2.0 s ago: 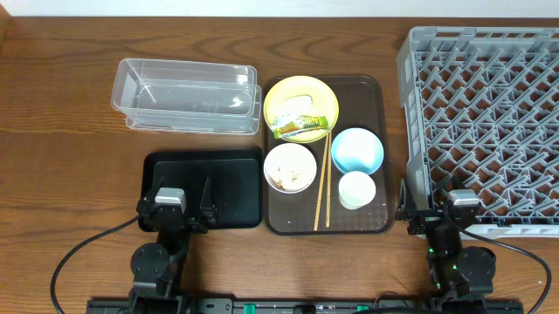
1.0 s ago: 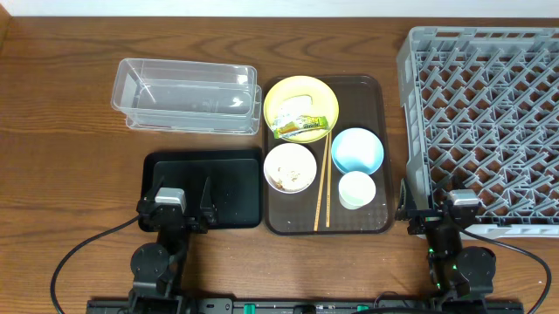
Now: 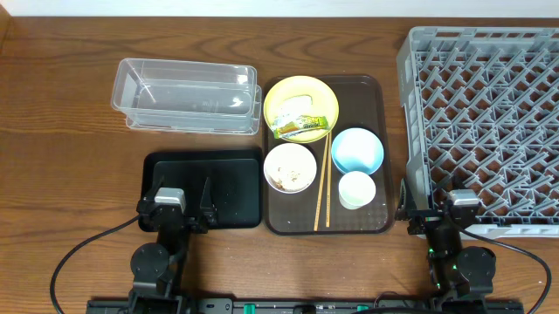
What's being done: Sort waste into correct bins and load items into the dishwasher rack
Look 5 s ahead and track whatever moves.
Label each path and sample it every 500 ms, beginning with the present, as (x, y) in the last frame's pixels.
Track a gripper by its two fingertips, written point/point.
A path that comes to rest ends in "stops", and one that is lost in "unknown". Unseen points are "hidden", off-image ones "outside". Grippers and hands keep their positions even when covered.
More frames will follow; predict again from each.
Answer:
white bowl: (290, 167) (290, 167) (290, 167) (290, 167) (290, 167) (290, 167) (290, 167) (290, 167) (290, 167) hidden (247, 174)
robot's left gripper: (176, 175)/(218, 183) (178, 178)/(220, 185) (180, 167)/(221, 173) (197, 178)/(235, 182) (219, 143)/(254, 150) (296, 143)/(328, 158) (320, 176)/(338, 186) (320, 185)/(330, 191) (322, 184)/(323, 185) (302, 172)/(303, 173) (266, 165)/(267, 165)
robot's right gripper: (404, 180)/(451, 177) (405, 180)/(452, 179) (411, 171)/(460, 172) (407, 164)/(455, 166) stops

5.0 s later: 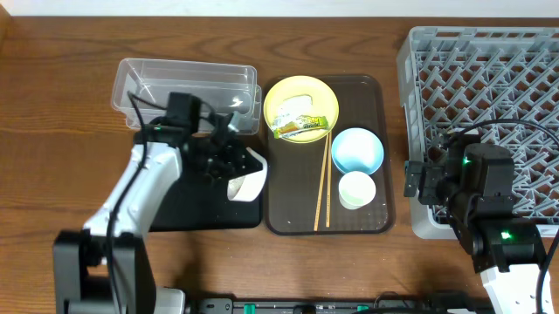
white bowl: (247, 174) (246, 176) (231, 173) (232, 170) (234, 169) (235, 165) (255, 162) hidden (292, 174) stops
robot's left gripper: (266, 165)/(267, 165) (251, 156)/(251, 155) (229, 146)/(228, 145) (226, 141)/(226, 140) (226, 140)/(225, 139) (228, 139)/(228, 139) (300, 162)/(300, 162) (320, 185)/(321, 185) (315, 182)/(330, 190) (288, 108)/(311, 119) (298, 94)/(318, 109)

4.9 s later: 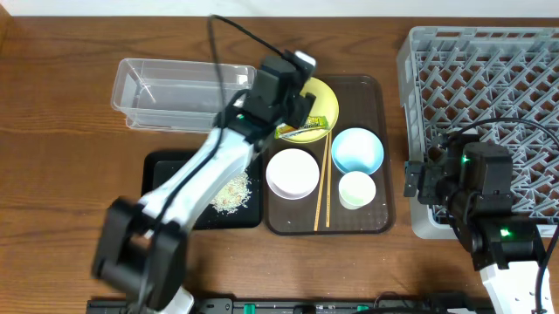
robot's left gripper: (297, 87)/(318, 102) (300, 110)/(315, 121) (307, 110)/(308, 110) (252, 80)/(253, 80) (251, 84)/(269, 91) (303, 114)/(317, 130) (307, 122)/(320, 138) (311, 129)/(312, 130) (308, 115)/(309, 116) (248, 87)/(249, 87) (225, 94)/(237, 98)

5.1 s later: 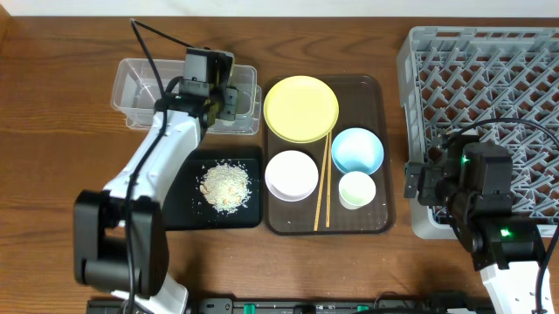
white cup: (356, 189) (356, 189) (356, 189) (350, 187) (336, 171) (323, 116) (338, 133) (340, 134) (347, 137) (361, 134) (427, 138)
robot's left gripper: (223, 91)/(238, 96) (264, 113)/(289, 121) (324, 164)/(346, 176) (344, 192)/(348, 195) (324, 164)/(325, 164) (313, 123)/(313, 123) (326, 138)/(326, 138) (328, 141)/(328, 141) (334, 146)/(335, 145) (286, 151)/(307, 149) (206, 137)/(236, 135)
robot's right gripper: (406, 166)/(453, 168) (406, 166)/(453, 168) (406, 166)/(453, 168) (406, 166)/(453, 168) (406, 152)/(451, 153) (345, 164)/(368, 144) (341, 166)/(345, 130) (342, 161)/(345, 126) (342, 156)/(345, 130) (350, 150)/(364, 137) (431, 132)/(458, 132)

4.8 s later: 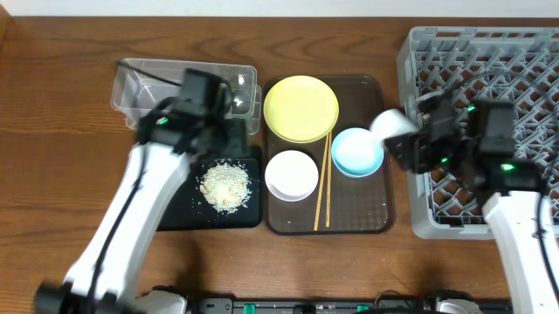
white cup: (394, 129) (475, 151) (499, 173) (498, 179) hidden hidden hidden hidden (497, 180) stops
light blue bowl: (357, 152) (357, 152) (357, 152) (357, 152) (357, 152) (357, 152) (372, 134) (407, 91) (443, 47) (463, 36) (472, 46)
robot's left gripper: (227, 142)/(254, 141) (201, 136)/(234, 134) (200, 136)/(233, 134) (200, 136)/(233, 135) (190, 152)/(224, 148) (177, 160)/(212, 152) stops
robot's right gripper: (392, 140)/(415, 135) (475, 148)/(504, 157) (496, 172)/(521, 187) (483, 170)/(521, 192) (447, 118)/(478, 128) (372, 137)/(399, 134) (383, 151)/(387, 151) (388, 141)/(388, 141) (482, 47)/(482, 47) (509, 32)/(509, 32) (493, 52)/(493, 52)

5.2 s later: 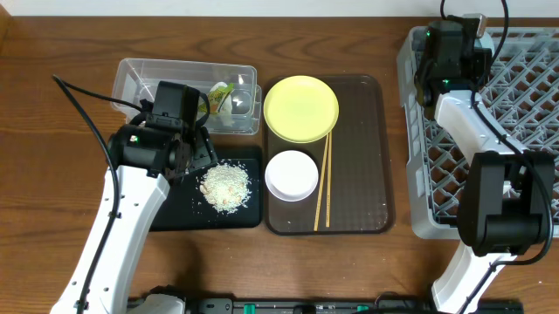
white bowl: (292, 174) (292, 174) (292, 174) (292, 174) (298, 166) (315, 143) (356, 96) (434, 57) (500, 35) (522, 55) (522, 60)
light blue bowl: (476, 51) (465, 57) (449, 65) (434, 73) (433, 74) (433, 74) (433, 74) hidden (433, 74) stops
robot's left gripper: (175, 161)/(212, 151) (175, 161)/(212, 151) (175, 161)/(212, 151) (175, 161)/(212, 151) (162, 162)/(200, 150) stops
robot's right gripper: (491, 56)/(491, 56) (479, 65)/(479, 65) (445, 86)/(451, 85) (363, 98)/(376, 97) (315, 161)/(327, 159) (314, 172)/(314, 172) (400, 74)/(400, 74) (480, 47)/(480, 47) (553, 31)/(553, 31) (554, 52)/(554, 52) (533, 56)/(533, 56)

